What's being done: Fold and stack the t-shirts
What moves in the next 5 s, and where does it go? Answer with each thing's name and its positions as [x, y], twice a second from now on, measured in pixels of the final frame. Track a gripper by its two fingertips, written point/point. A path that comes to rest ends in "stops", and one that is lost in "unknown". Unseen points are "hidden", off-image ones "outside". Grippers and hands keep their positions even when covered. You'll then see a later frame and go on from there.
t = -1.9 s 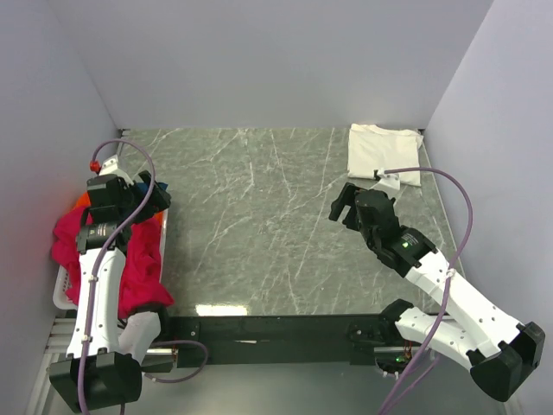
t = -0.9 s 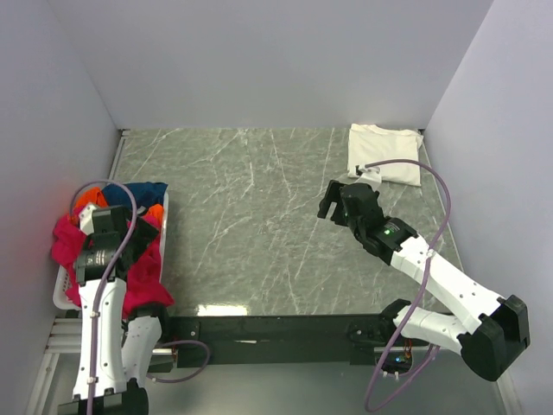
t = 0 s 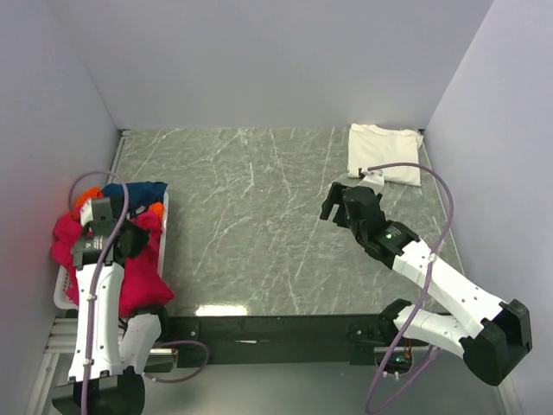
red t-shirt: [112, 261] [140, 185] [224, 169] [271, 224] [275, 228] [275, 228] [275, 228] [275, 228] [275, 228] [297, 213] [278, 209]
robot's left gripper: [146, 240]/[146, 240] [141, 124]/[141, 124] [199, 79]/[199, 79] [265, 140]/[281, 132] [229, 217]/[251, 210] [220, 242]/[243, 234] [220, 251]/[241, 244] [224, 254]/[243, 247] [235, 253]/[236, 253] [243, 189]/[243, 189] [224, 178]/[224, 178]
robot's right gripper: [324, 204]/[350, 209] [324, 201]/[349, 206] [331, 200]/[357, 206] [347, 203]/[373, 214] [329, 226]/[355, 233] [337, 246]/[361, 255] [339, 252]/[358, 262] [340, 257]/[354, 264] [345, 261]/[345, 261] [372, 232]/[372, 232] [397, 223]/[397, 223]

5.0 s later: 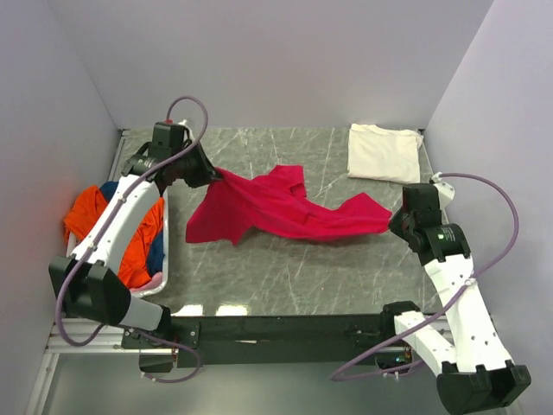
red t-shirt: [276, 208] [288, 198] [282, 212] [287, 214] [287, 214] [287, 214] [288, 213] [292, 204] [291, 164] [300, 174] [287, 208]
robot's left gripper: [222, 178]/[222, 178] [224, 170]/[224, 170] [227, 176]/[228, 175] [214, 216]/[228, 212] [207, 246]/[219, 241] [209, 251]/[217, 247] [215, 248]/[215, 248] [217, 160]/[217, 160] [188, 67]/[188, 67] [102, 38]/[102, 38] [185, 53]/[185, 53]
robot's right gripper: [398, 223]/[398, 223] [405, 214]/[405, 214] [398, 220]/[398, 220] [392, 223]/[392, 223] [387, 224]/[387, 224] [387, 226]/[387, 226] [387, 226]/[387, 226] [397, 183]/[397, 183] [428, 127]/[428, 127] [481, 151]/[481, 151] [434, 150]/[434, 150]

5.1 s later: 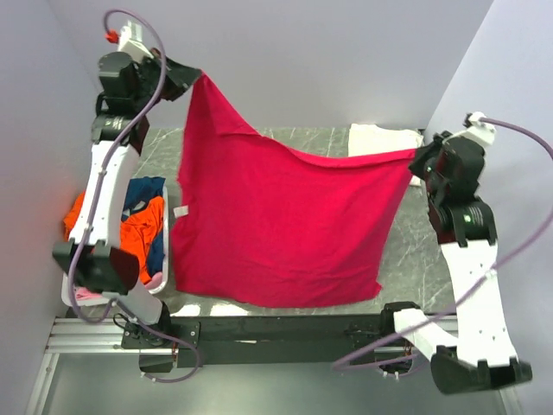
red t-shirt: [281, 220] [284, 151] [277, 161] [275, 226] [296, 234] [296, 225] [296, 225] [296, 222] [300, 207] [302, 199] [302, 198]
robot's left gripper: [199, 70]/[199, 70] [181, 37]/[181, 37] [75, 50]/[75, 50] [146, 24]/[146, 24] [236, 131]/[252, 121] [239, 153]/[260, 146] [227, 213]/[248, 204] [227, 212]/[247, 203] [235, 187]/[254, 179] [244, 167]/[262, 159] [212, 159]/[235, 151]
robot's right gripper: [421, 149]/[421, 149] [445, 134]/[445, 134] [510, 160]/[510, 160] [471, 164]/[471, 164] [407, 179]/[423, 192] [382, 187]/[402, 201] [364, 225]/[382, 238] [363, 228]/[380, 241] [364, 214]/[381, 227] [365, 200]/[382, 212] [364, 191]/[381, 203]

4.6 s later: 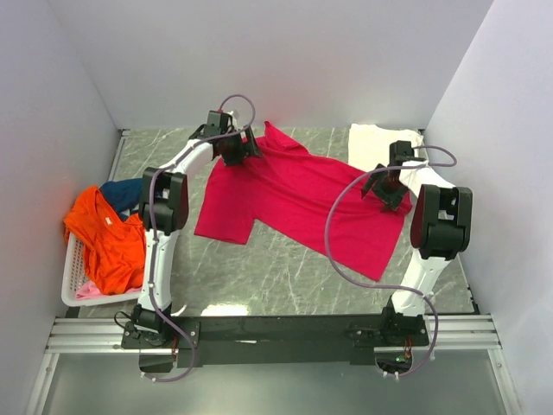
robot's left gripper: [243, 163]/[262, 156] [202, 181]/[224, 173] [191, 224]/[207, 219] [190, 231]/[202, 227] [194, 230]/[200, 228] [194, 225]/[194, 225] [200, 208]/[200, 208] [204, 203]/[204, 203] stops
robot's right gripper: [364, 198]/[381, 209] [365, 193]/[382, 205] [365, 204]/[382, 216] [364, 209]/[382, 221] [365, 210]/[383, 222] [370, 236]/[388, 249] [372, 258]/[385, 268] [369, 279]/[380, 288] [374, 274]/[384, 283] [374, 276]/[382, 283] [376, 278]/[376, 278]

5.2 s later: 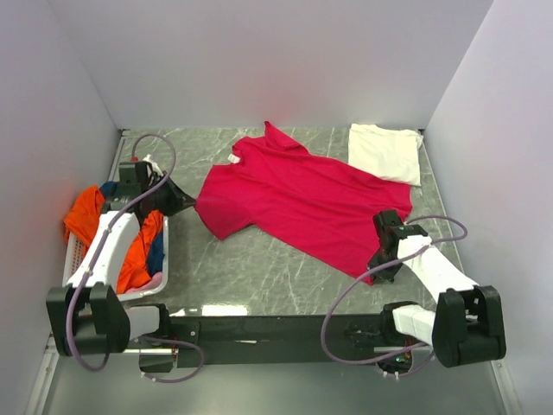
robot's left gripper: [195, 201]/[195, 201] [190, 215]/[190, 215] [187, 225]/[187, 225] [198, 205]/[198, 205] [211, 173]/[211, 173] [219, 158]/[219, 158] [228, 151]/[228, 151] [231, 150]/[231, 150] [235, 149]/[235, 149] [236, 149]/[242, 143] [219, 166]/[234, 156]
robot's right gripper: [374, 281]/[374, 281] [370, 285]/[370, 285] [368, 291]/[368, 291] [365, 278]/[365, 278] [381, 267]/[381, 267] [391, 260]/[391, 260] [397, 252]/[397, 252] [397, 250]/[397, 250] [397, 248]/[397, 248] [398, 244]/[398, 244] [397, 228]/[409, 239]

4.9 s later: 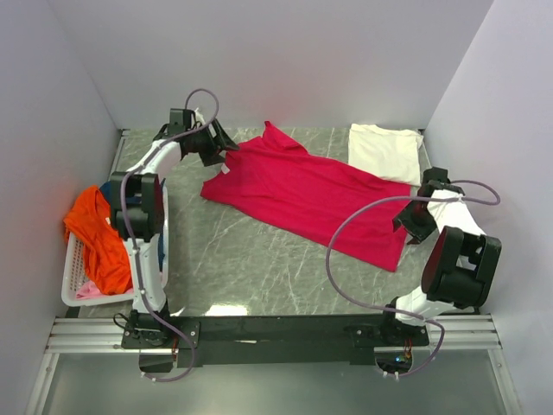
robot's left gripper: [226, 160]/[239, 149] [214, 189]/[229, 179] [215, 198]/[230, 187] [209, 194]/[225, 185] [222, 188]/[241, 182] [230, 195]/[243, 191] [238, 195]/[246, 193] [241, 194]/[248, 193] [245, 192]/[246, 192] [255, 181]/[255, 181] [271, 177]/[271, 177]
robot's right gripper: [396, 232]/[409, 243] [368, 228]/[381, 237] [362, 246]/[375, 255] [364, 247]/[377, 257] [368, 243]/[381, 253] [372, 227]/[385, 237] [373, 230]/[386, 240] [373, 230]/[386, 240] [373, 231]/[386, 242] [373, 233]/[386, 243] [372, 237]/[386, 247]

